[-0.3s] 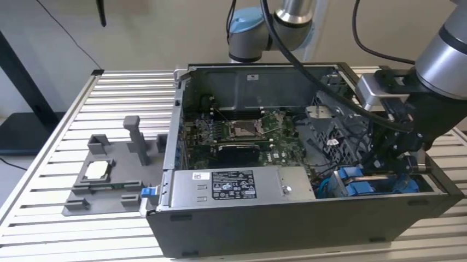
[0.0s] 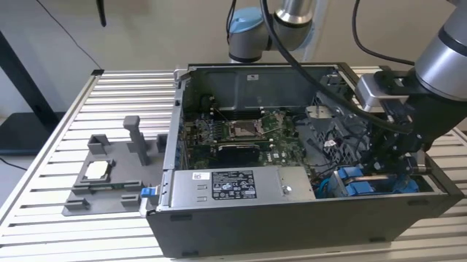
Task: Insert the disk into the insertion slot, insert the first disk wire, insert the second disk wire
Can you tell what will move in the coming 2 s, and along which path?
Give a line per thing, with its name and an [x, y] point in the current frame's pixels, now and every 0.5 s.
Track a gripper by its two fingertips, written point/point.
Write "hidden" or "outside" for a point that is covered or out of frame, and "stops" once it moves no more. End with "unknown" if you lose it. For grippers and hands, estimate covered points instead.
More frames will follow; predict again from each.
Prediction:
gripper: [366, 164]/[367, 168] [366, 161]/[369, 169] [369, 157]/[372, 164] [373, 151]/[377, 158] [377, 145]/[381, 152]

